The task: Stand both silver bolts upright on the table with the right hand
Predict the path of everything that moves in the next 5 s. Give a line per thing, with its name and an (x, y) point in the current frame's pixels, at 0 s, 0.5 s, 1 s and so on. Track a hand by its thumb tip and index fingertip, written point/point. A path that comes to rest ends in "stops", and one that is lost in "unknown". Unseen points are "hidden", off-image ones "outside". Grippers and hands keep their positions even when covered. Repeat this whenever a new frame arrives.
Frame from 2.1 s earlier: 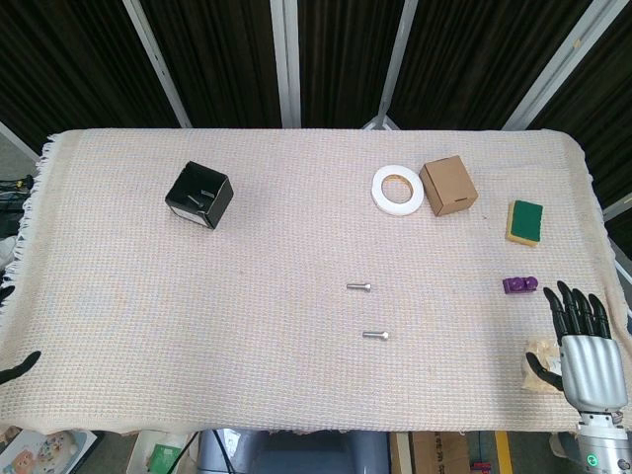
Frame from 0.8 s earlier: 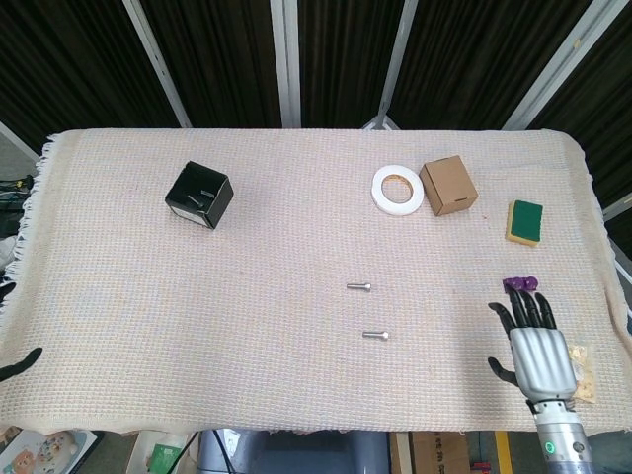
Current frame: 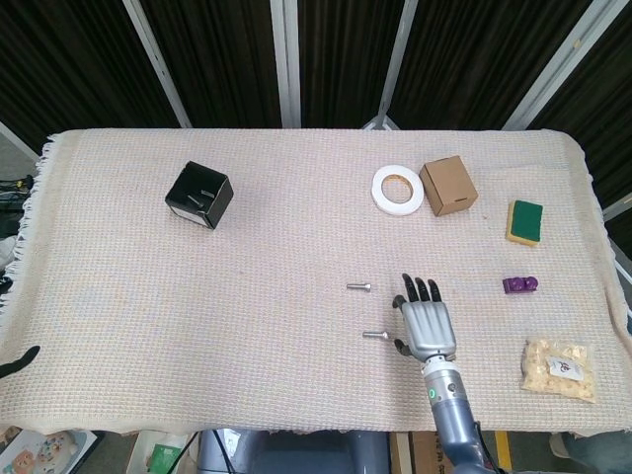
silver bolt: (376, 336) (376, 336) (376, 336) (376, 336) (376, 336) (376, 336) (376, 335) (374, 334) (371, 330) (371, 317) (377, 301)
right robot hand: (397, 342)/(394, 305) (381, 336)/(381, 309) (371, 342)/(371, 318) (369, 341)/(370, 323) (369, 340)/(370, 326) (368, 338)/(369, 329) (367, 338)/(368, 331) (364, 337)/(365, 329) (362, 332)/(363, 325) (363, 318)/(366, 311) (372, 303)/(375, 294)

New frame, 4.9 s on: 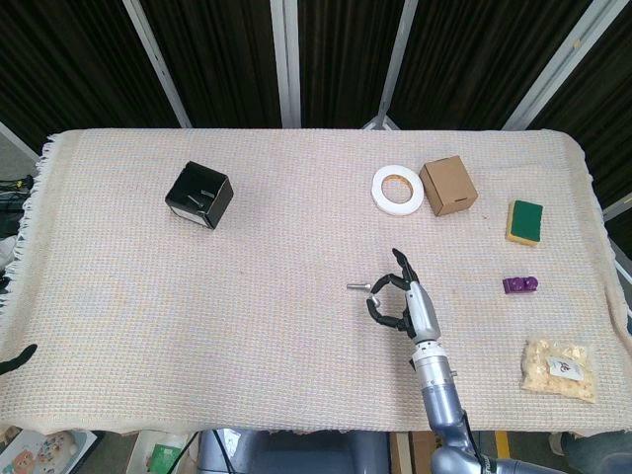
silver bolt: (374, 299) (386, 309) (398, 311) (404, 316) (404, 319) (406, 320) stops
right robot hand: (369, 301)/(373, 292) (382, 310)/(384, 302) (393, 312)/(397, 304) (400, 317)/(403, 309) (400, 320)/(403, 312) (402, 321)/(405, 313) (403, 322)/(406, 315) stops

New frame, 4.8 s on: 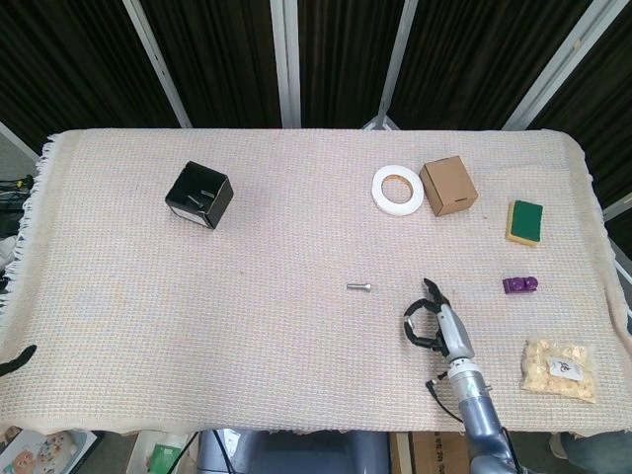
right robot hand: (407, 323)/(406, 316) (408, 324)/(406, 317) (408, 325)/(405, 315) (399, 324)/(397, 307) (382, 309)/(379, 287) (350, 295)/(347, 275) (346, 293)/(345, 273) (350, 292)/(348, 275) (349, 292)/(348, 277) stops

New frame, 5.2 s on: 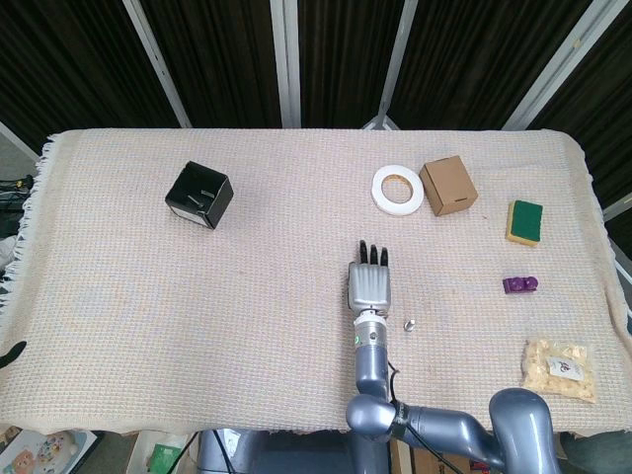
right robot hand: (352, 290)/(352, 281) (353, 290)/(353, 282) (351, 290)/(351, 282) (348, 290)/(348, 282) (340, 288)/(340, 279) (338, 283)/(339, 275) (339, 284)/(340, 276) (339, 287)/(339, 274) (334, 284)/(336, 251) (397, 299)/(399, 244) (488, 347)/(494, 284)

